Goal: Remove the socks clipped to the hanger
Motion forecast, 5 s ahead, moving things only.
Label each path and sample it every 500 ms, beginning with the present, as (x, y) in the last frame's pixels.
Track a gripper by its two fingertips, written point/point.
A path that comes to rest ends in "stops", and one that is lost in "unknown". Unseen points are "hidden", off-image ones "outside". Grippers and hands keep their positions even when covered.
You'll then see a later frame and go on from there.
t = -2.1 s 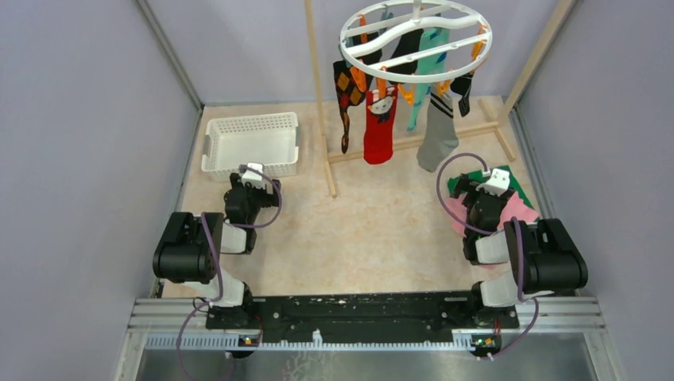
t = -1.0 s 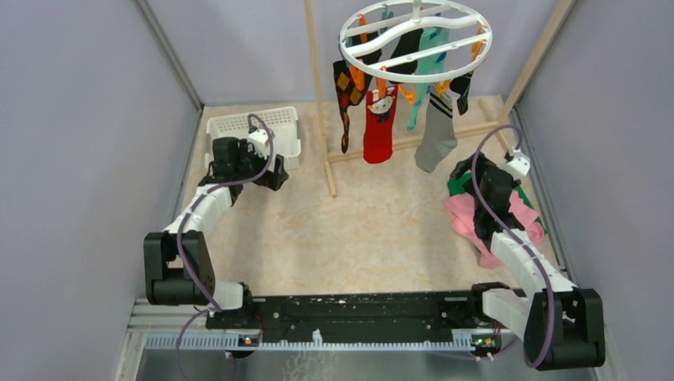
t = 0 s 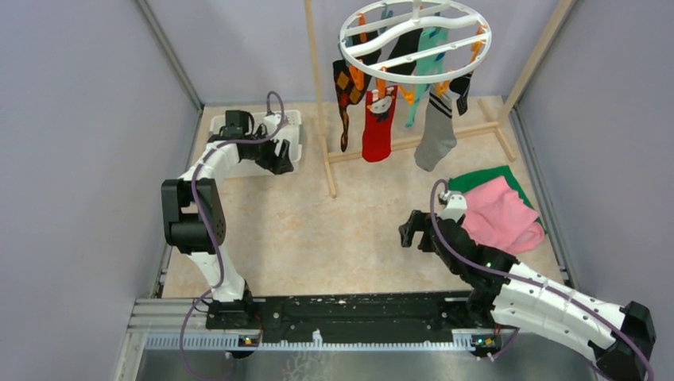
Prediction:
white plastic basket: (255, 142) (253, 171) (246, 217) (247, 218) (250, 221) (271, 235) (334, 242) (375, 230) stops
robot's left gripper: (279, 160)/(293, 169) (281, 178)/(287, 184) (293, 230)/(298, 240) (274, 177)/(289, 200) (220, 173)/(247, 181) (225, 171)/(251, 179) (239, 169)/(262, 179) (273, 162)/(294, 173) (296, 123)/(318, 131) (305, 96)/(328, 105) (309, 96)/(324, 103)
robot's right gripper: (401, 227)/(430, 228) (395, 231)/(423, 230) (381, 227)/(408, 224) (327, 211)/(353, 204) (286, 205)/(297, 201) (316, 219)/(318, 218) (392, 240)/(394, 240) (427, 242)/(438, 245) (410, 221)/(437, 225) (377, 197)/(413, 194) (373, 196)/(406, 193)

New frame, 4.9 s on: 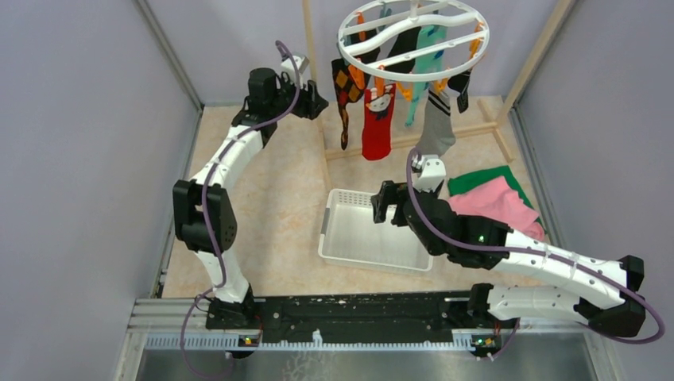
wooden clothes rack: (417, 75) (402, 75) (378, 84) (373, 86) stops
round white clip hanger: (413, 41) (399, 46) (365, 53) (361, 55) stops
grey sock with black bands: (436, 127) (423, 133) (391, 140) (380, 147) (387, 137) (387, 153) (394, 142) (384, 154) (368, 162) (359, 169) (355, 158)
black sock with white stripes: (460, 87) (448, 93) (415, 100) (412, 107) (415, 103) (415, 103) (421, 103) (414, 105) (423, 101) (419, 107) (401, 112)
teal patterned sock: (427, 72) (414, 73) (387, 82) (378, 84) (393, 80) (378, 84) (396, 80) (383, 84) (395, 84) (394, 86) (404, 88)
plain black sock: (402, 55) (390, 57) (363, 64) (354, 68) (368, 65) (354, 68) (371, 65) (360, 67) (372, 68) (369, 69) (386, 73)
red cat-face sock: (378, 123) (362, 127) (331, 133) (324, 140) (337, 139) (328, 136) (335, 139) (325, 136) (330, 138) (320, 129) (310, 117)
dark argyle sock: (345, 95) (332, 97) (300, 106) (294, 109) (306, 114) (294, 109) (305, 113) (295, 109) (303, 111) (296, 102) (306, 84)
robot's left gripper: (312, 96)/(326, 103) (288, 95)/(307, 102) (246, 113)/(275, 123) (262, 148)/(287, 165) (287, 175)/(301, 198) (321, 179)/(328, 203) (323, 173)/(330, 198) (324, 174)/(330, 198) (333, 171)/(338, 193) (346, 160)/(348, 183) (349, 173)/(349, 173)
robot's right gripper: (374, 196)/(406, 193) (377, 200)/(408, 197) (372, 206)/(403, 201) (384, 177)/(415, 172) (383, 156)/(385, 155) (367, 164)/(379, 159) (390, 163)/(422, 153) (375, 146)/(377, 145) (358, 156)/(359, 156) (344, 167)/(345, 165) (347, 166)/(365, 156)

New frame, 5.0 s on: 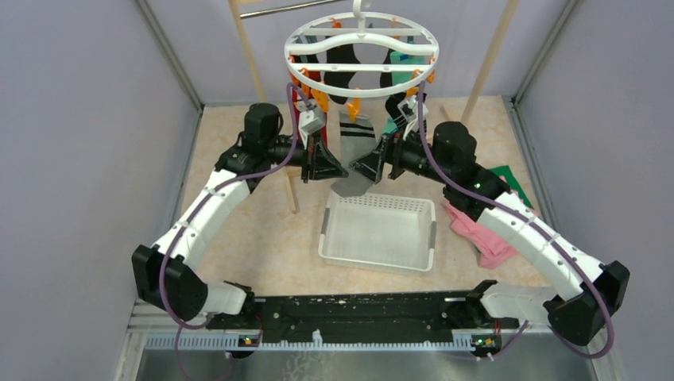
grey sock with black bands: (355, 157) (356, 164) (358, 163) (359, 159) (360, 159) (349, 193) (355, 220) (364, 236) stops
black sock with white stripes: (400, 113) (400, 115) (400, 111) (401, 109) (405, 109) (405, 110) (411, 110) (415, 106) (417, 99) (412, 101) (399, 107)
teal patterned sock: (404, 88) (402, 92) (399, 91) (396, 89) (390, 86) (394, 88) (391, 90) (385, 92) (383, 87) (377, 87) (376, 84)
plain black sock: (388, 74) (384, 73) (381, 71) (378, 71) (363, 71) (372, 71) (370, 71) (363, 72) (361, 69) (353, 70) (352, 69)
red cat-face sock: (310, 116) (311, 118) (310, 118) (310, 117) (312, 121) (318, 127) (318, 129) (324, 131) (332, 135) (335, 140) (343, 138)
dark argyle sock: (306, 83) (305, 82) (303, 83) (301, 85) (293, 96) (297, 101) (295, 105) (296, 113) (299, 116) stops
robot's left gripper: (348, 173)/(348, 173) (351, 177)/(351, 177) (352, 176)/(352, 176) (353, 175)/(353, 175) (353, 175)/(353, 175) (348, 186)/(348, 186) (344, 197)/(350, 220) (334, 191)/(342, 218) (332, 184)/(341, 211) (330, 176)/(339, 204) (331, 176)/(340, 203)
robot's right gripper: (349, 164)/(368, 153) (349, 122)/(371, 109) (343, 112)/(361, 102) (342, 105)/(362, 94) (346, 102)/(352, 99) (348, 100)/(353, 98) (349, 133)/(372, 124) (395, 139)/(425, 134) (398, 121)/(427, 114) (408, 105)/(410, 104) (390, 112)/(391, 111)

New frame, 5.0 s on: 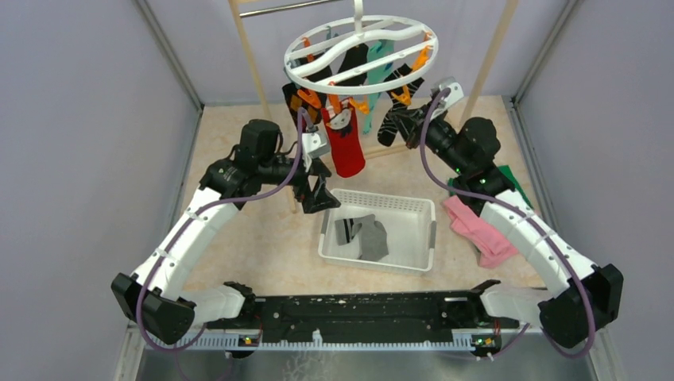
black sock with white stripes: (398, 107) (374, 129) (356, 141) (357, 141) (356, 140) (351, 142) (353, 142) (353, 165) (349, 210) (359, 233) (359, 233)
teal patterned sock: (376, 84) (389, 95) (403, 105) (404, 102) (399, 103) stops
plain black sock: (352, 68) (362, 69) (370, 68) (349, 71) (350, 74) (362, 74) (350, 76) (354, 78) (353, 73) (350, 73) (340, 73)
red cat-face sock: (343, 138) (317, 126) (300, 109) (293, 99) (295, 101) (291, 101) (289, 103) (292, 107) (294, 107) (300, 113) (302, 117)
dark argyle sock: (304, 116) (307, 97) (329, 77) (311, 81) (312, 78) (315, 76) (315, 80) (311, 83) (313, 85) (310, 85) (306, 84)
robot's left gripper: (332, 176)/(340, 203) (336, 171)/(343, 199) (346, 157)/(353, 180) (352, 162)/(352, 162) (351, 163)/(351, 163) (351, 164)/(351, 164) (350, 167)/(350, 167) (349, 178)/(349, 178) (352, 213)/(353, 215) (345, 205)/(350, 233) (342, 203)/(345, 232)
robot's right gripper: (389, 113)/(390, 112) (356, 141)/(357, 141) (349, 150)/(349, 149) (346, 147)/(350, 143) (369, 135)/(385, 120) (356, 112)/(369, 102) (360, 101)/(369, 94) (362, 96)/(366, 92) (361, 114)/(376, 103) (406, 128)/(433, 124) (399, 102)/(417, 96)

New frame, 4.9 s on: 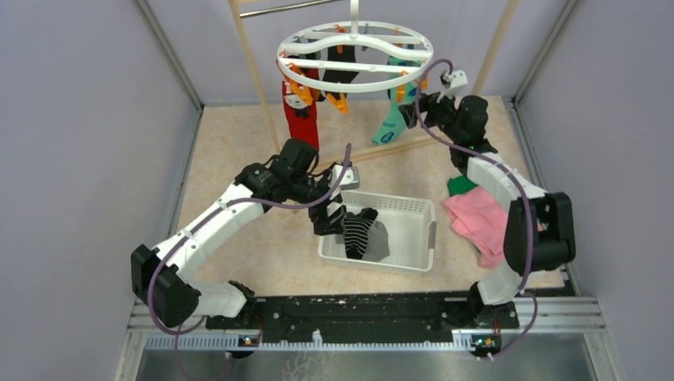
round white clip hanger: (355, 59) (358, 58) (350, 60) (346, 56) (345, 56) (344, 56) (346, 57) (342, 58) (346, 57) (340, 56) (338, 56)
teal patterned sock: (398, 103) (387, 102) (392, 128) (374, 152) (373, 160) (372, 167) (372, 162) (375, 161) (372, 166) (371, 167) (370, 172)
plain black sock: (340, 73) (336, 78) (356, 86) (414, 109) (409, 110) (403, 111) (409, 116) (384, 90) (417, 129) (403, 118) (404, 126)
red cat-face sock: (301, 116) (306, 122) (293, 111) (320, 71) (317, 73) (314, 76) (310, 85) (297, 78) (321, 78) (308, 81) (306, 80)
dark argyle sock: (306, 84) (302, 86) (317, 99) (370, 68) (367, 70) (362, 74) (352, 79) (331, 78) (371, 73) (346, 76) (353, 84)
robot's left gripper: (342, 203)/(346, 232) (340, 202)/(343, 232) (344, 191)/(350, 221) (349, 178)/(356, 208) (357, 173)/(363, 197) (363, 184)/(363, 184) (363, 179)/(363, 179) (362, 181)/(362, 181) (360, 182)/(360, 182) stops
robot's right gripper: (399, 106)/(421, 100) (398, 91)/(398, 91) (397, 125)/(397, 125) (374, 149)/(374, 149) (371, 155)/(371, 155) (369, 141)/(374, 134) (367, 111)/(382, 104) (379, 131)/(395, 123) (374, 115)/(396, 107) (371, 96)/(387, 90) (372, 91)/(377, 90)

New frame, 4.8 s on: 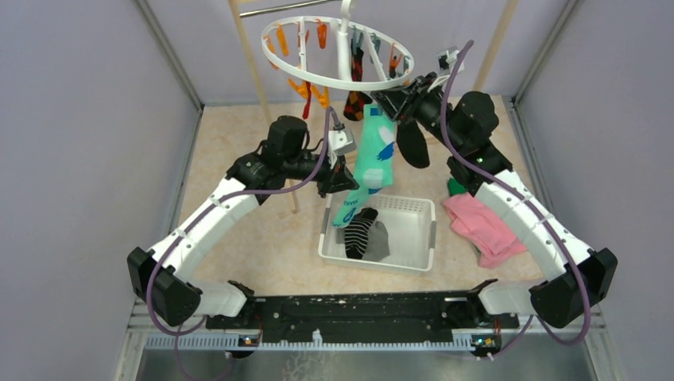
teal patterned sock: (371, 165) (368, 186) (352, 213) (349, 218) stops
plain black sock: (410, 128) (393, 121) (395, 129) (402, 127) (402, 117) (385, 128) (365, 141) (359, 141) (360, 138) (359, 141) (358, 145)
red cat-face sock: (306, 80) (306, 81) (312, 79) (313, 77) (307, 76) (315, 77) (323, 76) (321, 74) (320, 74) (323, 73) (326, 72)
dark argyle sock: (355, 84) (349, 83) (365, 88) (359, 83) (356, 85) (363, 84) (371, 92) (378, 98) (383, 92) (380, 94) (377, 97)
robot's left gripper: (359, 186)/(359, 186) (351, 203)/(351, 203) (342, 184)/(352, 211) (344, 154)/(358, 183) (321, 121)/(341, 145) (329, 150)/(345, 172) (335, 152)/(348, 173) (343, 163)/(343, 163) stops
robot's right gripper: (373, 91)/(378, 89) (372, 92)/(377, 90) (369, 94)/(373, 92) (391, 140)/(414, 132) (399, 120)/(409, 115) (379, 125)/(380, 125) (349, 153)/(349, 153) (347, 150)/(354, 141) (366, 115)/(384, 107) (365, 95)/(384, 89) (369, 90)/(371, 89)

